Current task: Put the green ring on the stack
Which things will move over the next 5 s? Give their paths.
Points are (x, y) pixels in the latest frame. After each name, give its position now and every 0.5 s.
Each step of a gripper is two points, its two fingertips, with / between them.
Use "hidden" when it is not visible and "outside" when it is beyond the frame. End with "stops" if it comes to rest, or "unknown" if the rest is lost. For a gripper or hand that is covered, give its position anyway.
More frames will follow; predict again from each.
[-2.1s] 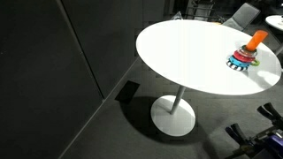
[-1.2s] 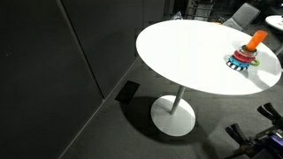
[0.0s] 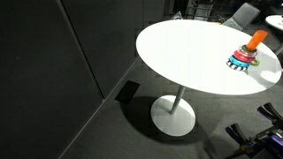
gripper: outside outside/(281, 40) outside/(279, 46) outside/(276, 48) outside/(274, 47) outside/(272, 47) (277, 49)/(262, 52) (266, 54)/(251, 56) (262, 56)/(247, 57) (259, 57)/(244, 58) (258, 58)/(244, 59)

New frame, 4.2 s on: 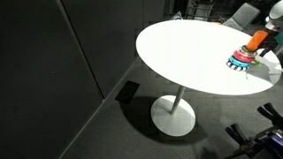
green ring: (253, 62) (253, 62) (253, 62) (253, 62) (255, 61) (259, 53) (263, 39) (267, 28) (271, 19) (269, 20) (263, 25)
gripper: (260, 57)/(246, 58) (258, 58)/(244, 59) (258, 59)/(244, 60) (259, 60)/(245, 61) (258, 61)/(247, 61) (263, 52)/(252, 53) (268, 39)/(256, 41) (270, 26)/(258, 28) (274, 18)/(263, 19) (270, 19)/(259, 21) (264, 24)/(254, 26)

